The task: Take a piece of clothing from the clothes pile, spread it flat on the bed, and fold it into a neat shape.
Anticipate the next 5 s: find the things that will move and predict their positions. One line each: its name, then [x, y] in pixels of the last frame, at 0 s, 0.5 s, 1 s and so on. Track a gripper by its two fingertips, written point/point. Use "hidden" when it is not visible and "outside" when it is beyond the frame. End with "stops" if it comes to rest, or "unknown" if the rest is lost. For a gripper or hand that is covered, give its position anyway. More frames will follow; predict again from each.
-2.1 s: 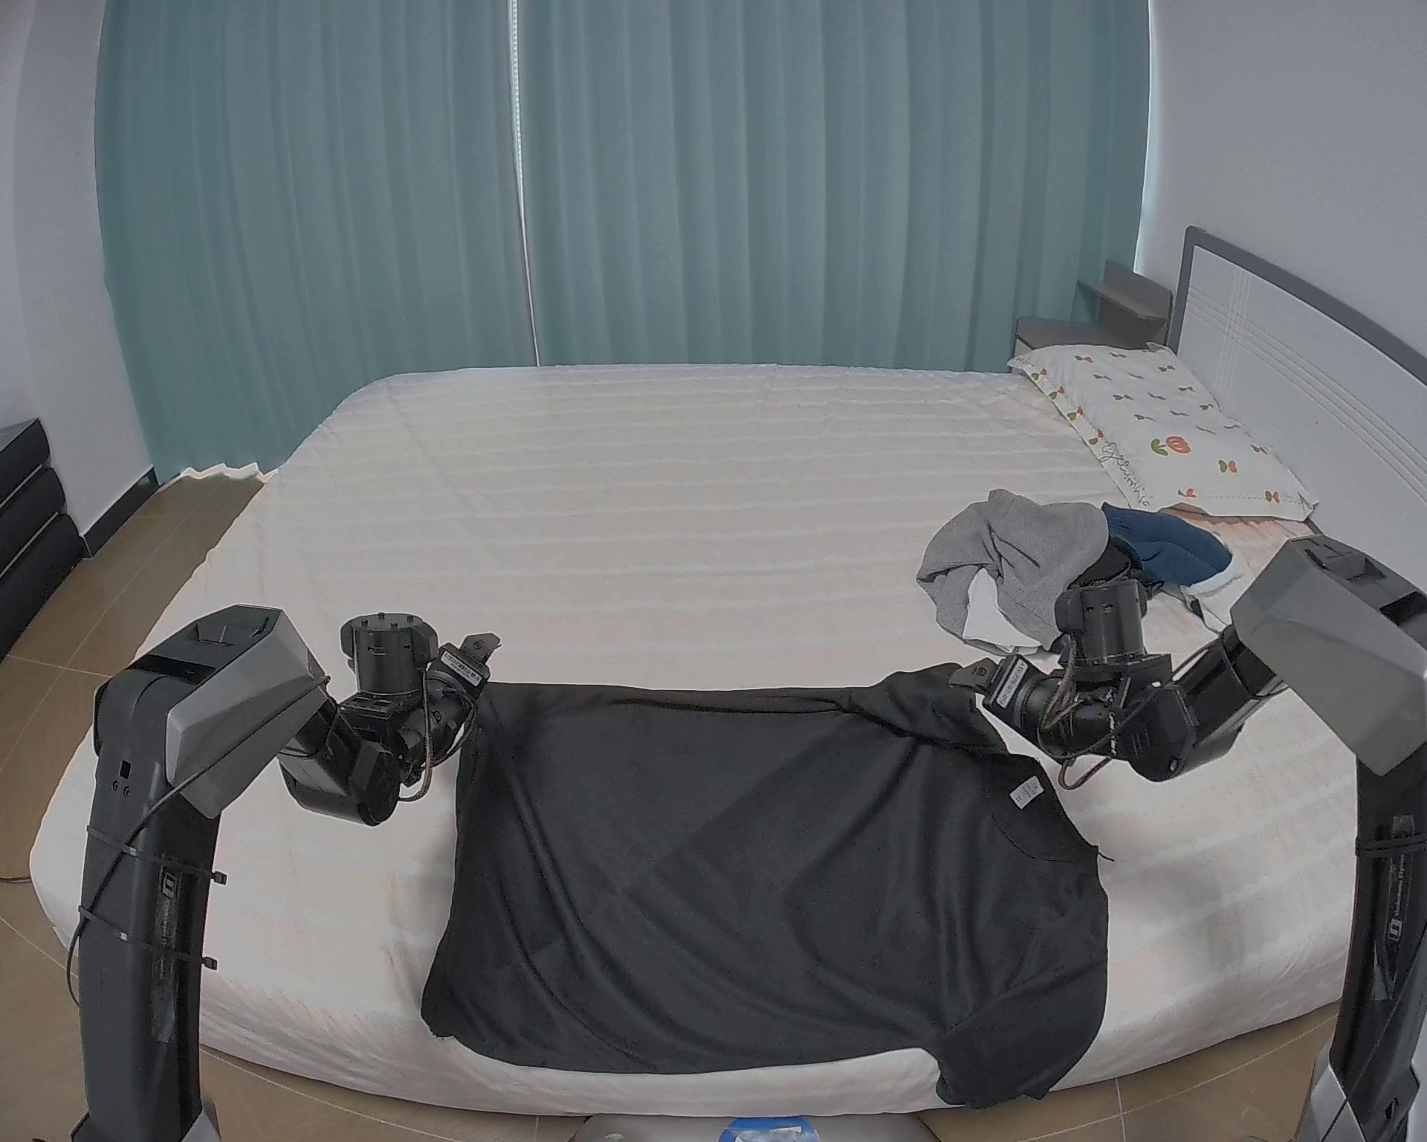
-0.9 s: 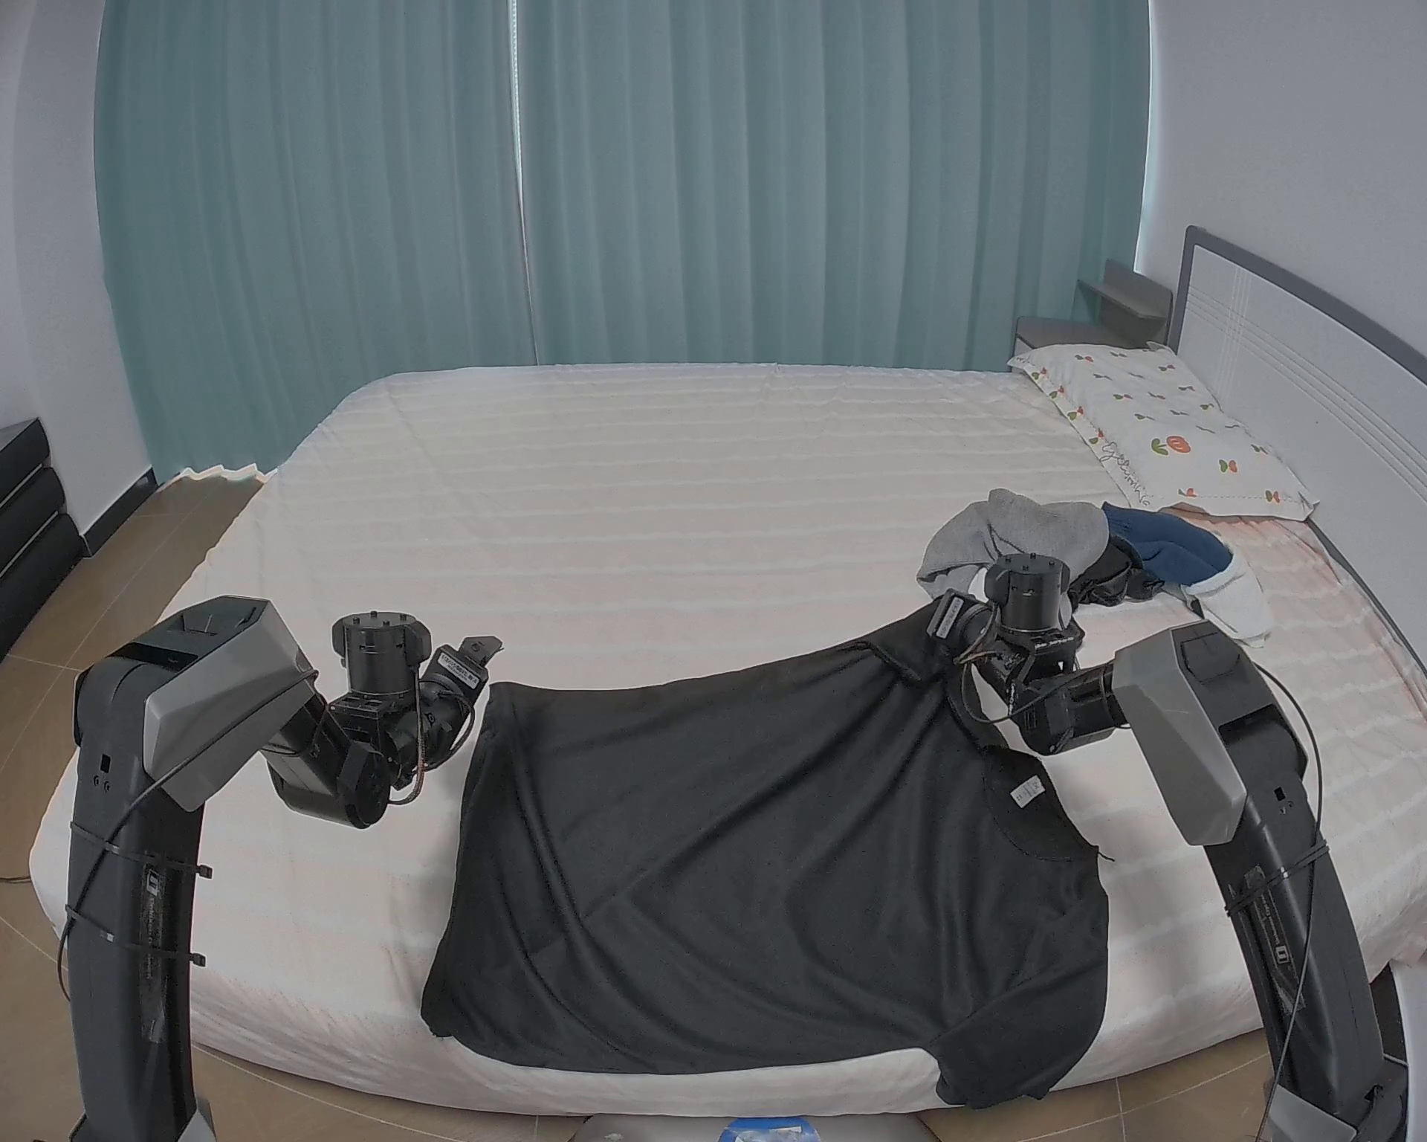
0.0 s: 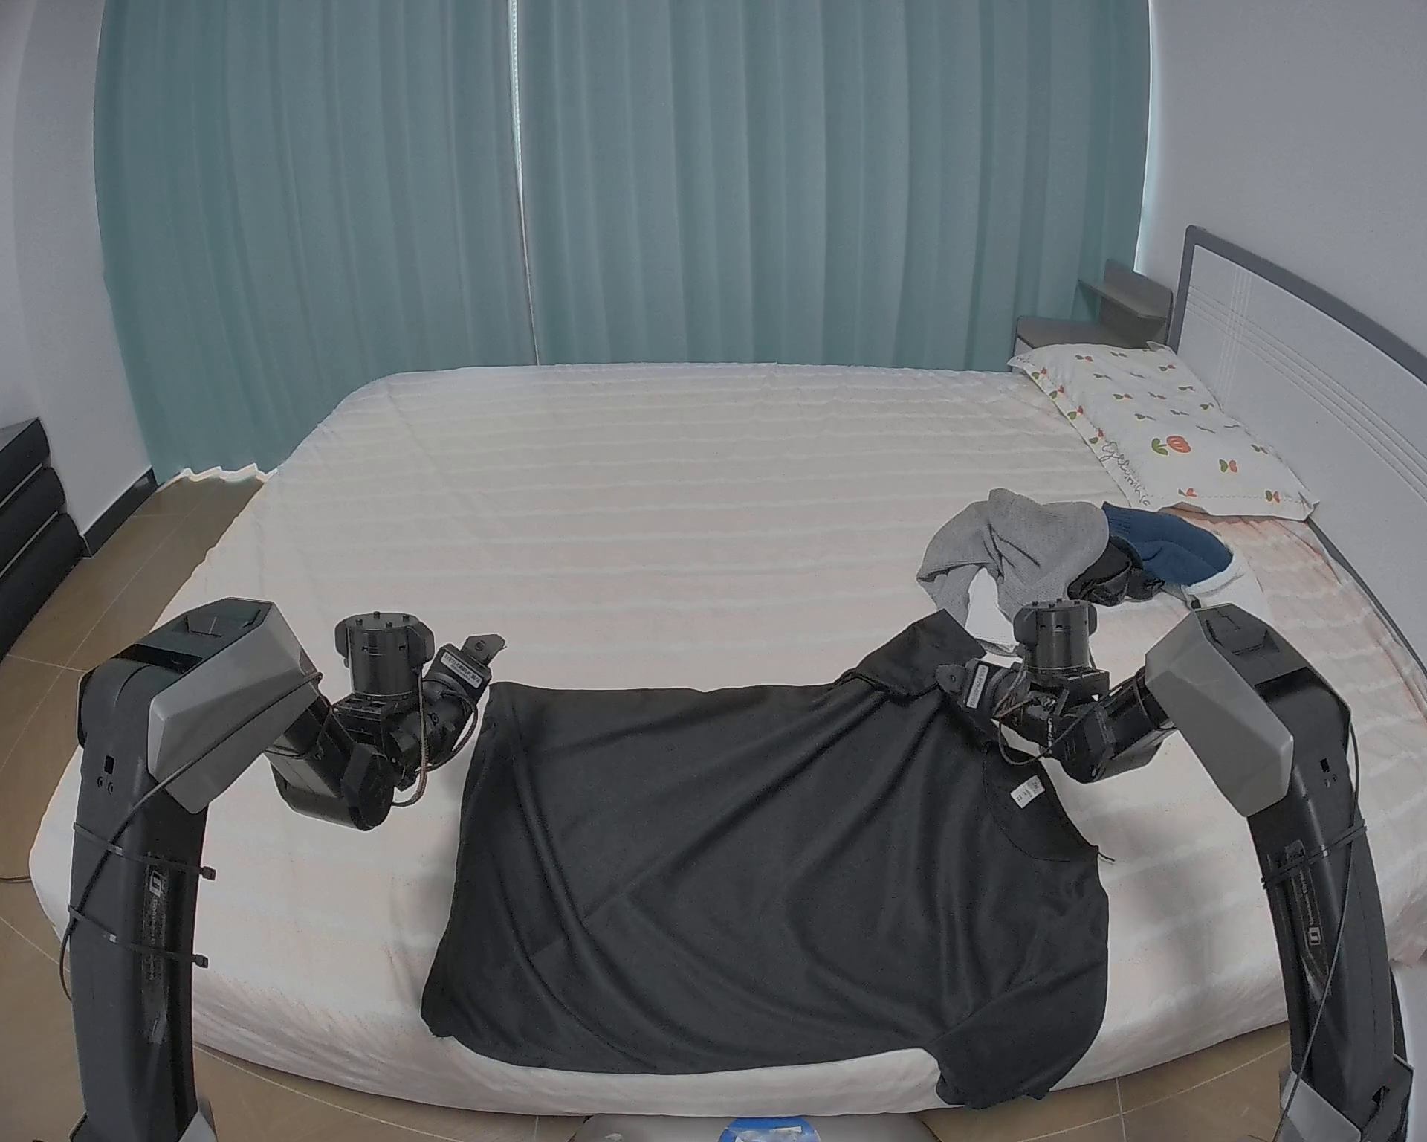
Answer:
black T-shirt: [776, 874] [776, 874] [778, 873] [778, 872] [779, 872] [780, 870] [780, 870] [780, 870] [779, 865] [776, 856] [766, 834]
robot's left gripper: [459, 718]/[499, 646] [459, 718]/[500, 646] [460, 718]/[501, 646] [461, 719]/[501, 647] [461, 719]/[501, 647] [461, 719]/[501, 647] [461, 720]/[501, 648] [458, 717]/[499, 644] [444, 753]/[489, 678] [427, 874]/[478, 800] [440, 897]/[491, 823]
robot's right gripper: [947, 662]/[1019, 684] [955, 703]/[1031, 709] [1019, 673]/[1090, 689] [1006, 646]/[1069, 679] [1015, 690]/[1033, 700] [1030, 666]/[1033, 667] [1007, 664]/[1051, 688] [1014, 699]/[1077, 736] [1056, 762]/[1115, 810] [1063, 820]/[1107, 878] [1050, 862]/[1096, 918]

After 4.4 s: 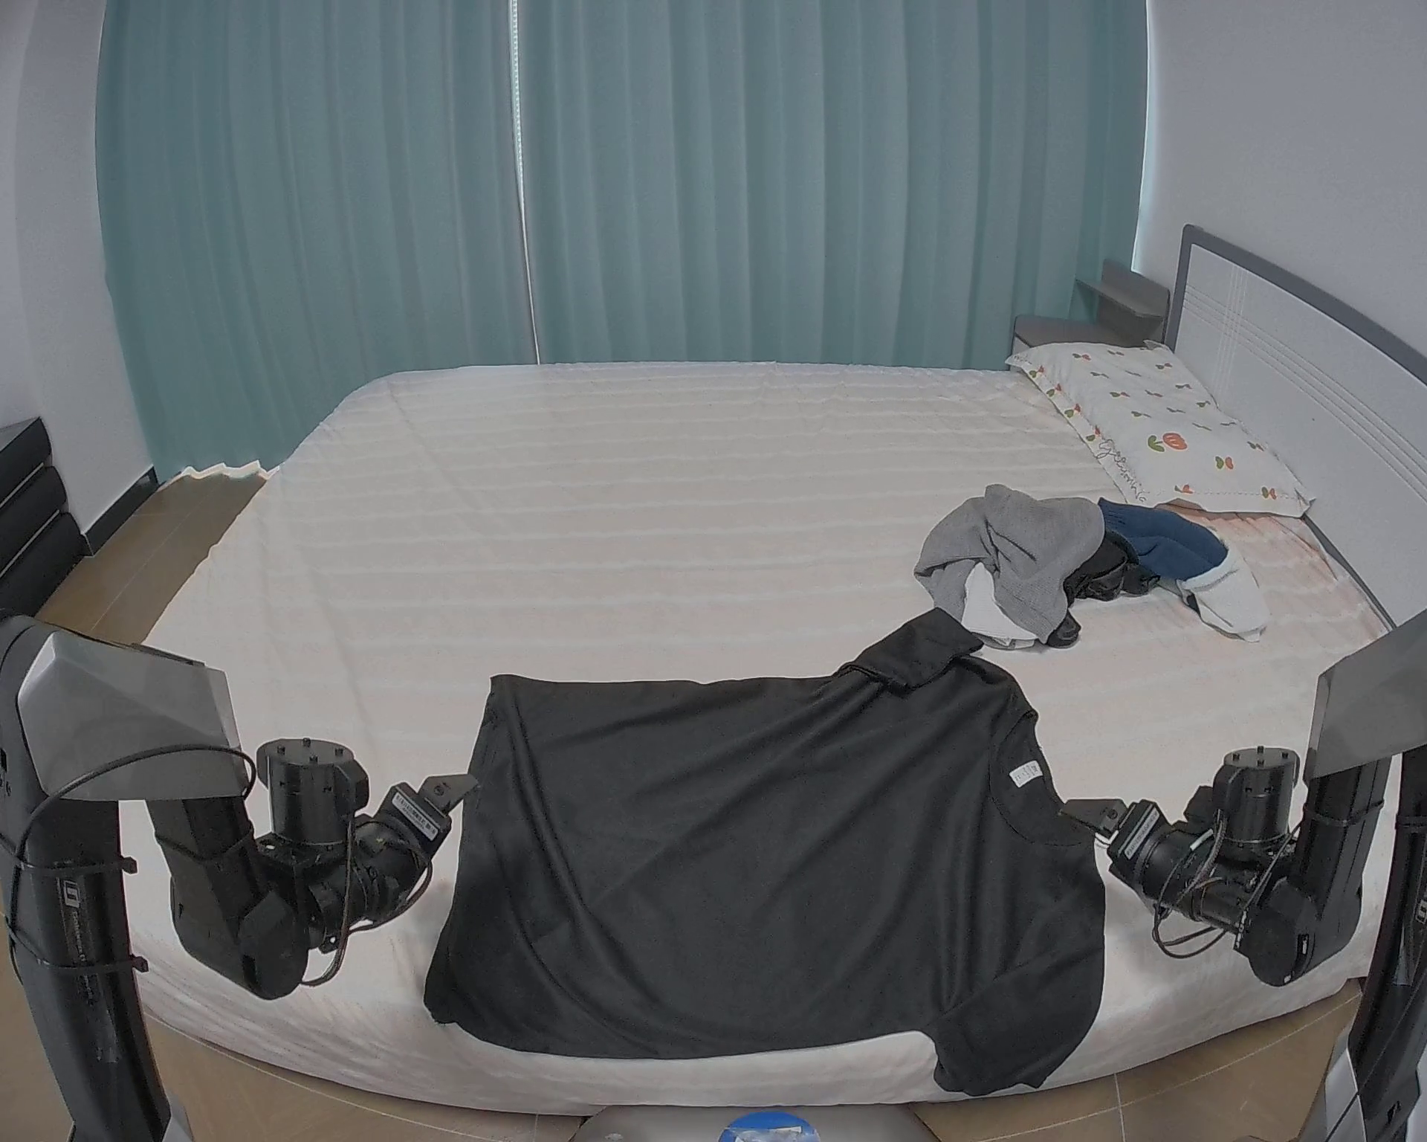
black T-shirt: [778, 861] [768, 839] [758, 816] stops
robot's left gripper: [424, 859]/[473, 784] [436, 895]/[489, 822] [453, 912]/[511, 843] [395, 951]/[471, 908] [389, 954]/[466, 914] [393, 946]/[473, 910] [414, 944]/[419, 942] [406, 960]/[411, 959] [403, 961]/[409, 959] [398, 982]/[403, 981] [400, 989]/[405, 988]
robot's right gripper: [1070, 798]/[1115, 856] [1051, 860]/[1097, 917] [1048, 866]/[1094, 922] [1047, 867]/[1094, 923] [1045, 870]/[1092, 925] [1045, 870]/[1092, 925] [1045, 870]/[1092, 925] [1045, 876]/[1095, 928] [1040, 873]/[1093, 921] [1015, 875]/[1074, 914] [1045, 899]/[1061, 907]

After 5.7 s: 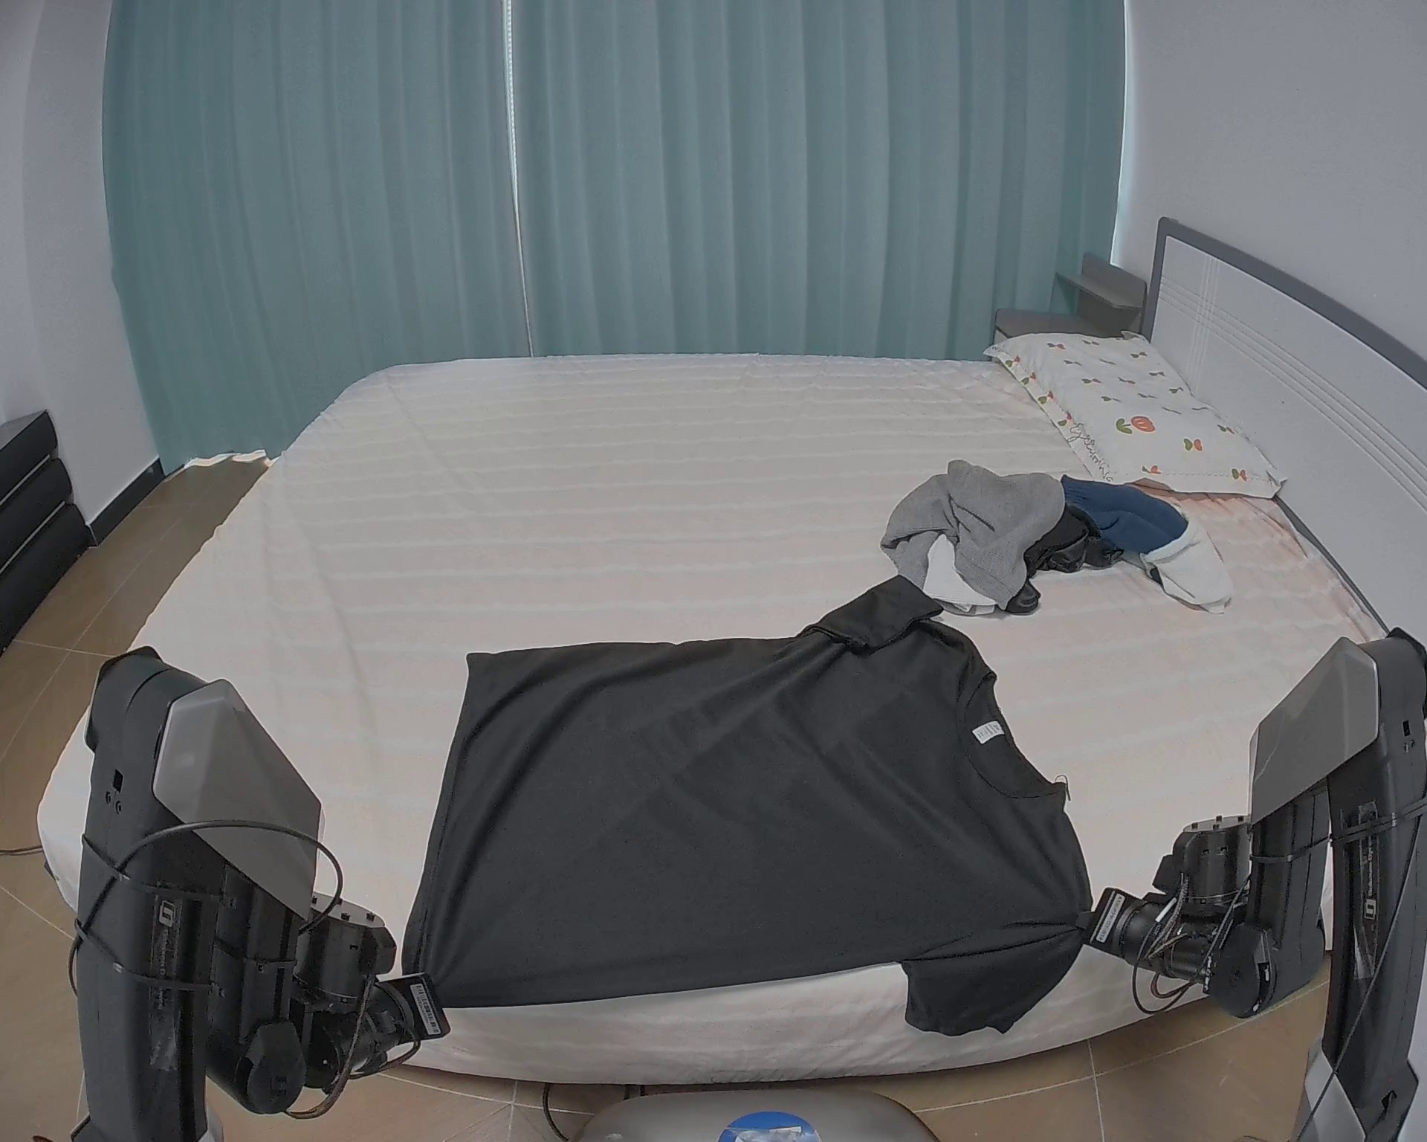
black T-shirt: [751, 816] [751, 816] [751, 818] [751, 856] [751, 889] stops
robot's left gripper: [408, 995]/[414, 994] [371, 991]/[461, 973] [366, 925]/[448, 887] [382, 890]/[457, 846] [395, 800]/[464, 747] [424, 698]/[484, 640] [440, 719]/[495, 665] [453, 729]/[493, 690] [444, 684]/[447, 681] [445, 692]/[448, 689] [422, 710]/[468, 655]
robot's right gripper: [1088, 911]/[1091, 913] [1057, 885]/[1118, 916] [1089, 814]/[1130, 871] [1093, 804]/[1133, 864] [1078, 825]/[1119, 882] [1070, 834]/[1113, 891] stops

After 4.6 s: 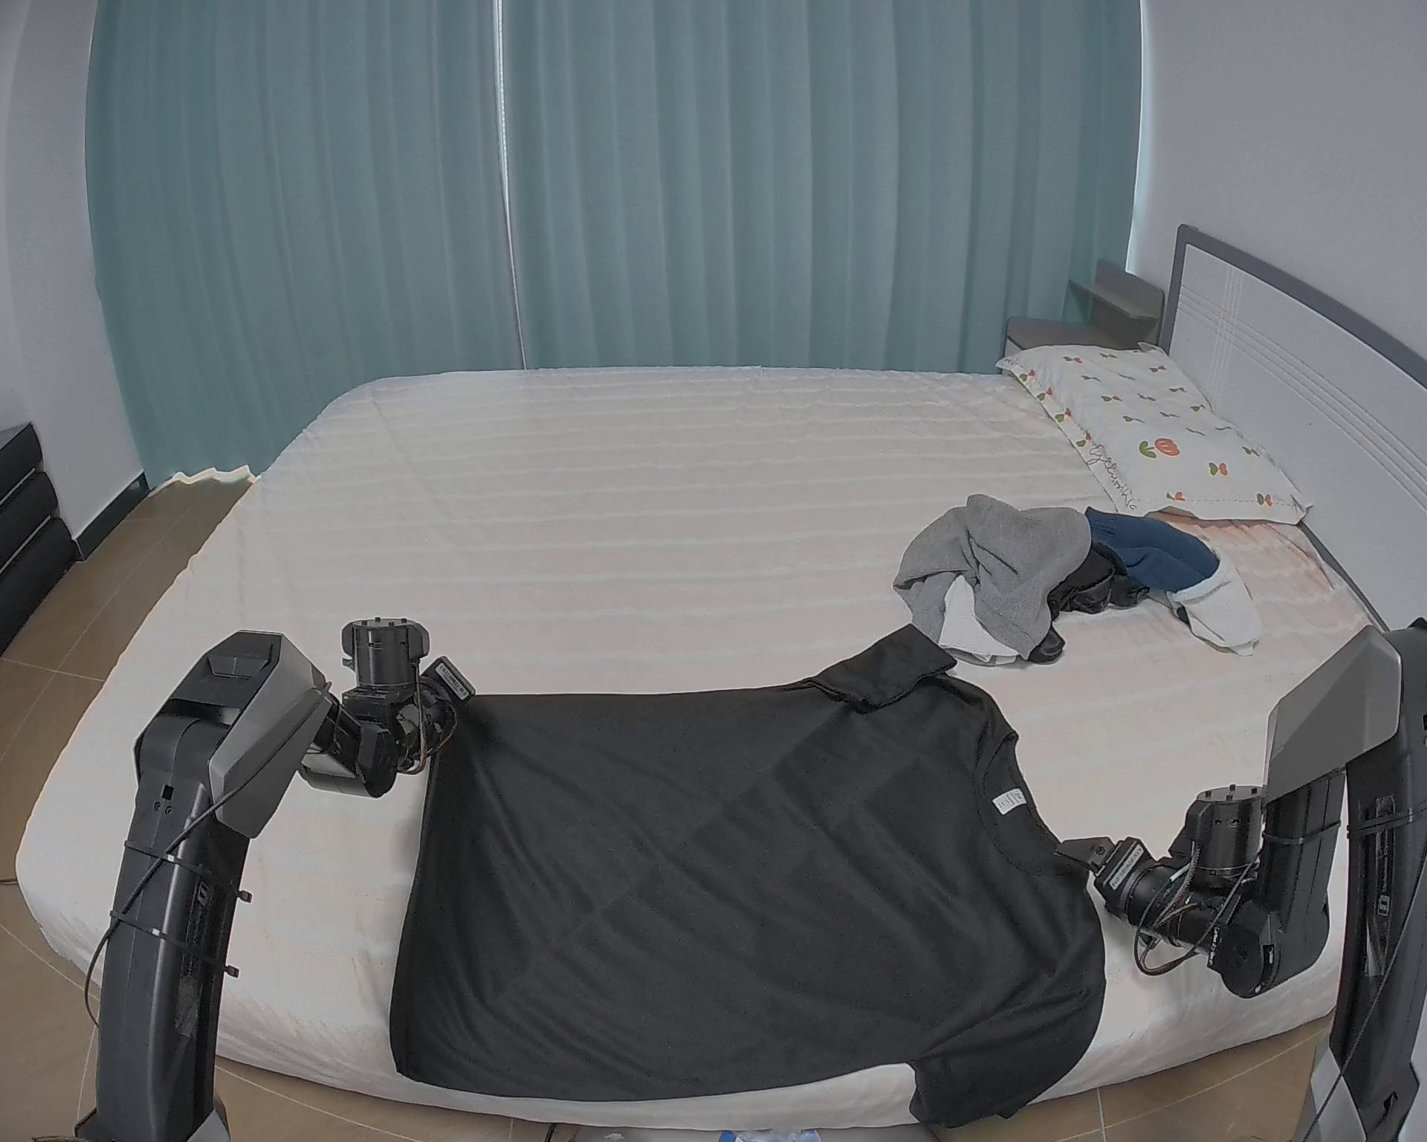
black T-shirt: [747, 886] [747, 886] [748, 869] [749, 842] [749, 821] [749, 802] stops
robot's left gripper: [445, 693]/[448, 690] [416, 705]/[462, 644] [390, 763]/[435, 689] [399, 873]/[443, 793] [406, 965]/[469, 910] [409, 963]/[490, 945] [412, 922]/[492, 924] [417, 931]/[500, 942] [411, 939]/[497, 956] [444, 952]/[471, 957] [437, 967]/[442, 968]

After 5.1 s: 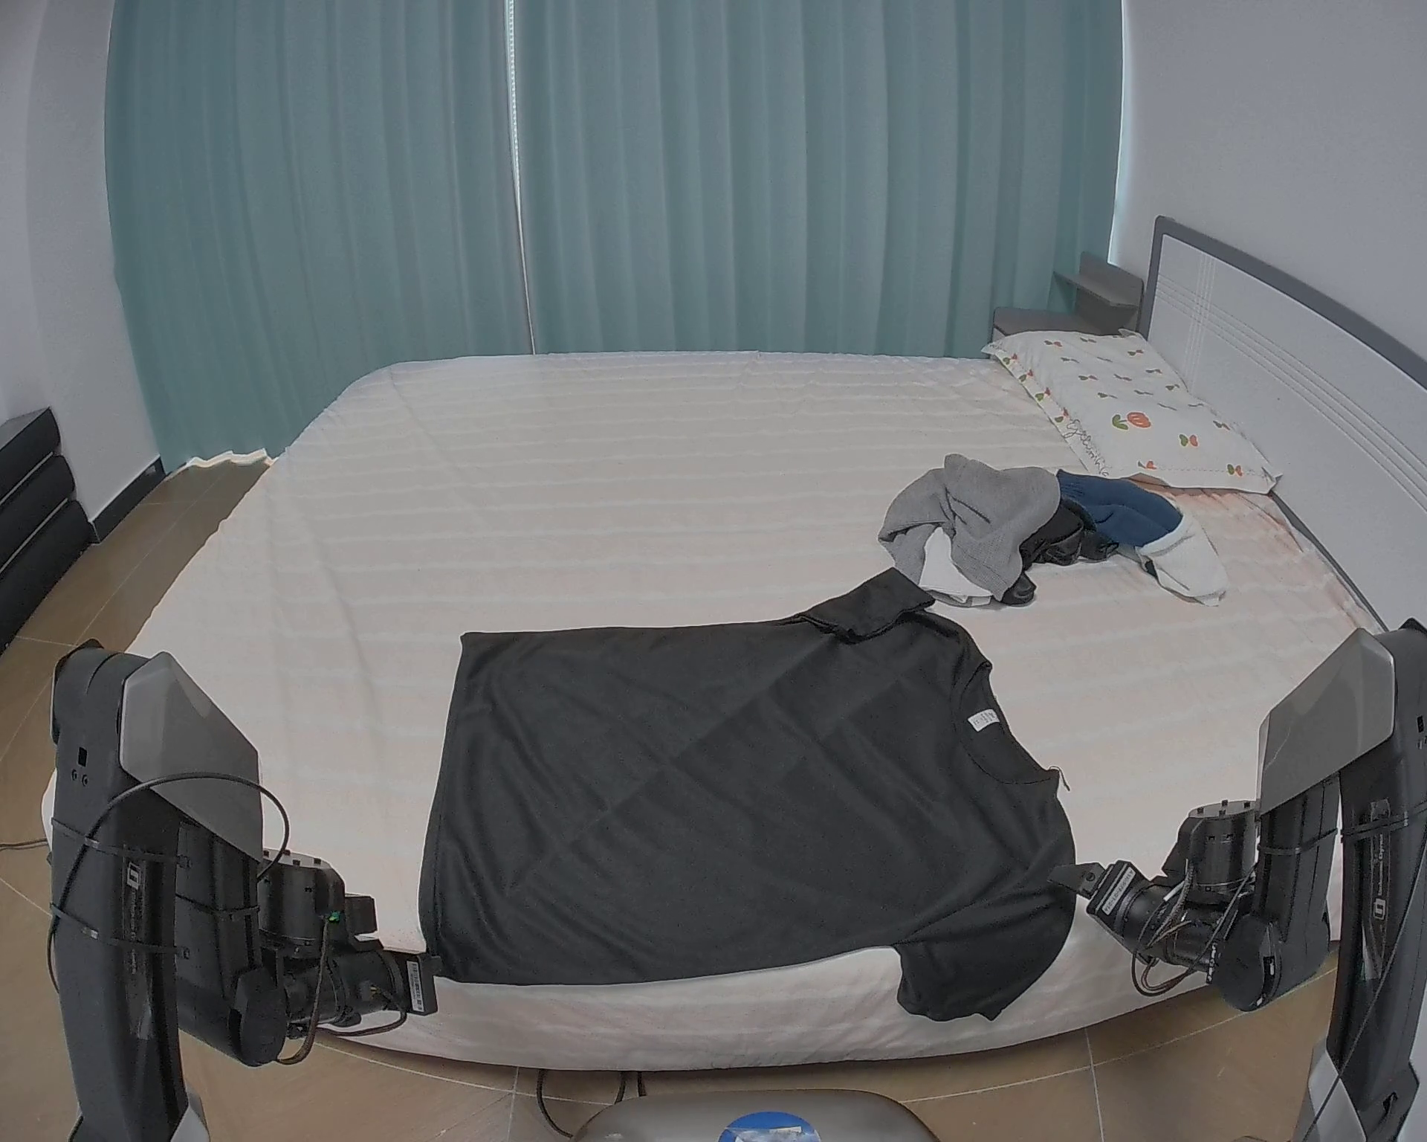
robot's left gripper: [432, 963]/[436, 963] [421, 937]/[425, 936] [415, 930]/[419, 928] [410, 935]/[413, 933] [410, 935]/[414, 933] [411, 934]/[415, 932] [411, 934]/[415, 932] [411, 932]/[415, 930] [407, 927]/[410, 925] [385, 925]/[389, 923] [375, 945]/[380, 944]
robot's right gripper: [1058, 866]/[1109, 914] [1047, 842]/[1109, 875] [1054, 842]/[1070, 850] [1060, 775]/[1062, 777] [1037, 757]/[1088, 794] [1043, 833]/[1095, 858] [1012, 865]/[1067, 884] [1042, 872]/[1048, 874] [1062, 885]/[1066, 887] [1082, 934]/[1085, 935] [1091, 963]/[1094, 964]

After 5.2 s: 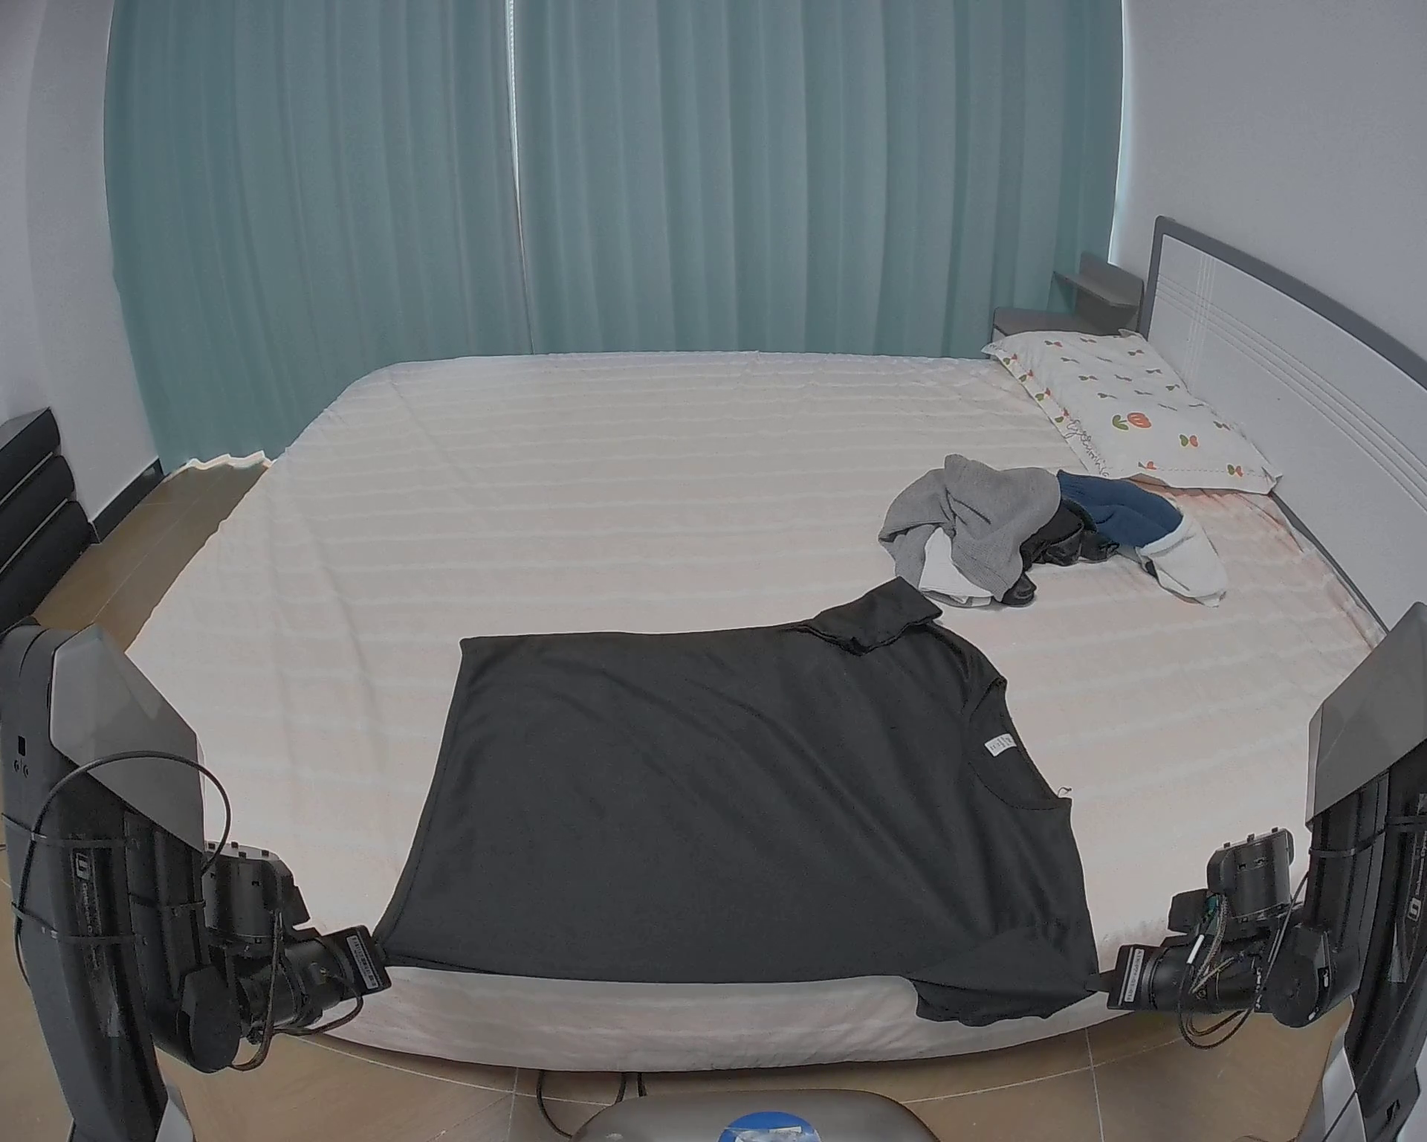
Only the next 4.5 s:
black T-shirt: [747, 810] [747, 836] [750, 852] [751, 848] [748, 816] [747, 809] [747, 807] stops
robot's left gripper: [372, 953]/[377, 952] [365, 1009]/[370, 1008] [360, 1039]/[365, 1039] [357, 987]/[362, 986] [367, 877]/[371, 875] [383, 841]/[386, 838] [398, 825]/[402, 821] [389, 825]/[393, 822] [346, 831]/[350, 828] [371, 804]/[374, 800]
robot's right gripper: [1095, 974]/[1098, 974] [1108, 984]/[1112, 984] [1123, 1008]/[1127, 1008] [1133, 949]/[1137, 948] [1126, 832]/[1130, 833] [1103, 793]/[1107, 794] [1084, 775]/[1088, 776] [1078, 767]/[1082, 767] [1115, 795]/[1119, 796] [1108, 763]/[1112, 764]

